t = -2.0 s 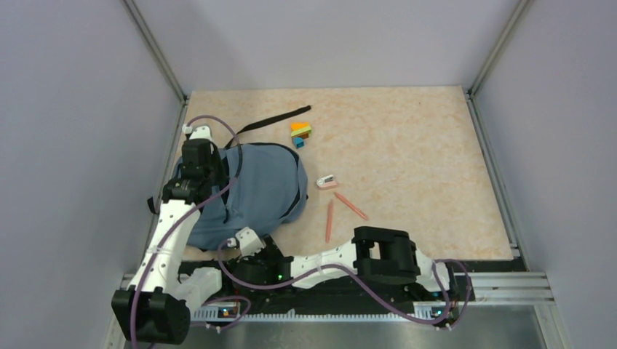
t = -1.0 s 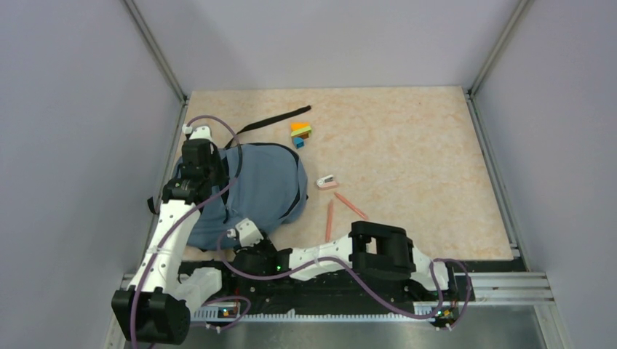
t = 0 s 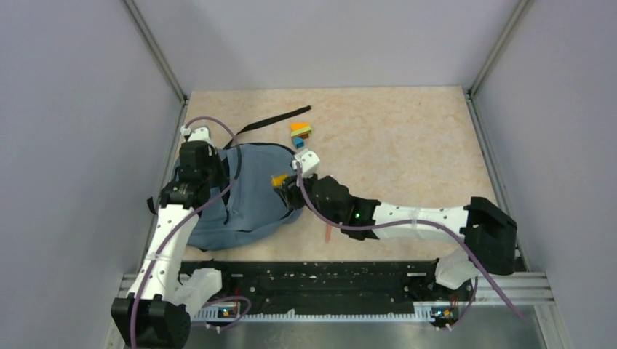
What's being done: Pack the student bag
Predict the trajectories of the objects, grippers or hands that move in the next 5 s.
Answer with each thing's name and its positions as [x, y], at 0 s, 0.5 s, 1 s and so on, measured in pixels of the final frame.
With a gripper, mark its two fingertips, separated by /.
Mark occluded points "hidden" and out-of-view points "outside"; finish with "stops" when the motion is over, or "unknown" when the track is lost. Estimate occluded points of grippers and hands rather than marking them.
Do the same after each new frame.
small yellow item: [280, 181] [236, 191] [228, 191] hidden hidden hidden hidden hidden hidden hidden hidden
robot's right gripper: [275, 187]/[285, 179] [235, 197]/[242, 186] [227, 193]/[233, 183] [231, 189]/[236, 178] [224, 189]/[228, 179] [222, 190]/[227, 179] [222, 197]/[230, 178] [243, 196]/[255, 173] [323, 195]/[340, 188] [323, 215]/[336, 211] [327, 216]/[332, 214]

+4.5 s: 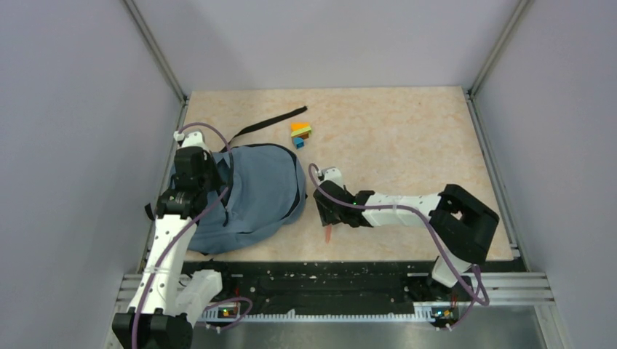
orange pen: [329, 221] [331, 219] [334, 218] [286, 172] [251, 163] [242, 175] [235, 187] [225, 183] stops
robot's right gripper: [323, 216]/[336, 211] [327, 216]/[332, 215] [331, 212]/[332, 212] [286, 168]/[287, 167] [248, 158]/[249, 158] [230, 168]/[231, 168] [232, 184]/[233, 184] [218, 174]/[219, 174] [217, 174]/[223, 173] [233, 179]/[244, 175] [307, 185]/[321, 177]

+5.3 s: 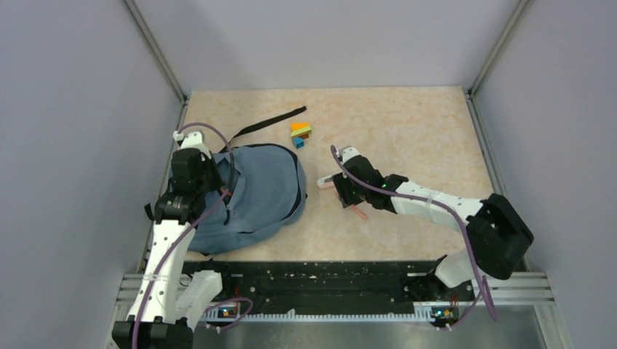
orange pen: [351, 206] [351, 206] [351, 206] [328, 193] [276, 194] [239, 190] [227, 184] [224, 185] stops
robot's right gripper: [340, 197]/[353, 191] [347, 208]/[355, 203] [352, 206]/[353, 205] [338, 196]/[339, 196] [263, 196]/[264, 196] [238, 191]/[238, 191] [223, 177]/[223, 177] [219, 177]/[220, 177] [220, 182]/[229, 180] [243, 189]/[256, 182] [308, 172]/[328, 161]

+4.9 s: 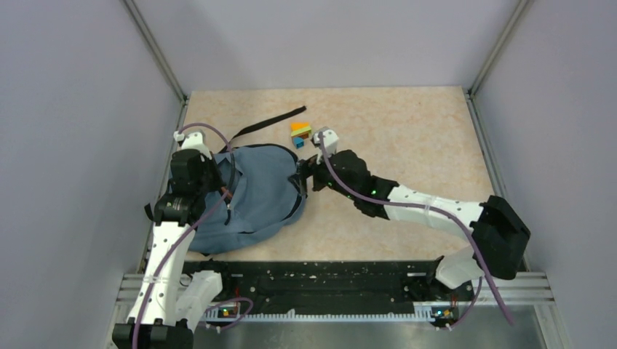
pink and white stapler: hidden [327, 181] [327, 181] hidden [322, 182] [302, 186] [268, 188] [233, 187] hidden hidden hidden
robot's right gripper: [289, 176]/[309, 164] [321, 190]/[337, 177] [325, 192]/[336, 180] [326, 189]/[331, 182] [326, 189]/[328, 186] [314, 187]/[316, 184] [264, 190]/[266, 187] [239, 192]/[240, 188] [225, 194]/[226, 191] [226, 200]/[232, 185] [260, 193]/[275, 173]

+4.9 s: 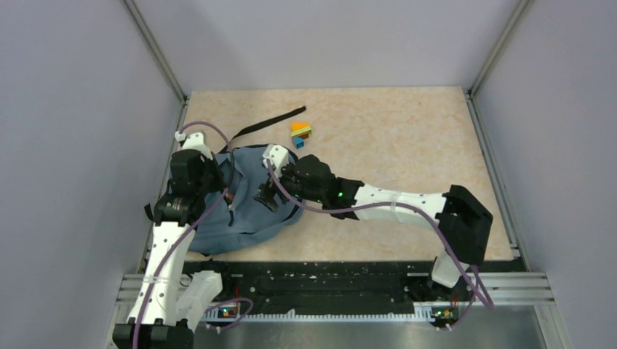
blue-grey backpack: [239, 198] [239, 198] [250, 197] [268, 197] [278, 197] [285, 198] stops
orange pen: [225, 190] [225, 190] [241, 189] hidden hidden hidden hidden hidden hidden hidden hidden
robot's left gripper: [222, 173]/[222, 173] [223, 173]/[223, 173] [239, 174]/[239, 174] [270, 177]/[292, 180] [304, 209]/[319, 213] [298, 221]/[313, 222] [295, 219]/[303, 220] [295, 216]/[295, 216] [289, 202]/[289, 202] [286, 199]/[286, 199] [287, 196]/[287, 196]
robot's right gripper: [254, 196]/[267, 175] [291, 198]/[309, 188] [318, 182]/[318, 182] [346, 168]/[362, 164] [350, 169]/[369, 165] [351, 171]/[370, 167] [351, 172]/[370, 168] [345, 177]/[362, 169] [307, 211]/[317, 192] [290, 214]/[299, 199] [294, 200]/[294, 200]

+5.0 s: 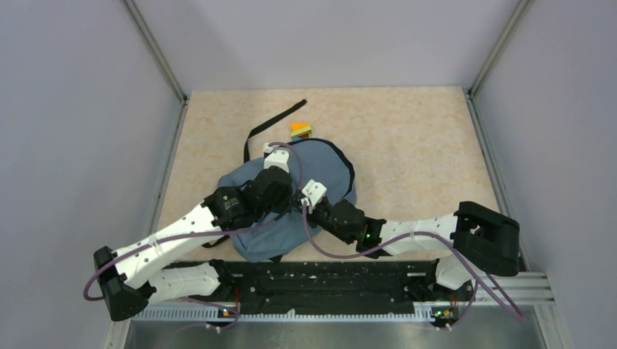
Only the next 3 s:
robot's left gripper: [287, 196]/[287, 196] [278, 184]/[278, 184] [265, 168]/[265, 168] [251, 155]/[251, 155] [231, 147]/[253, 146] [211, 153]/[239, 145] [191, 168]/[222, 159]
robot's right gripper: [294, 200]/[294, 200] [294, 201]/[295, 201] [294, 204]/[294, 203] [295, 207]/[295, 206] [293, 220]/[306, 202] [326, 177]/[351, 164] [397, 150]/[428, 150]

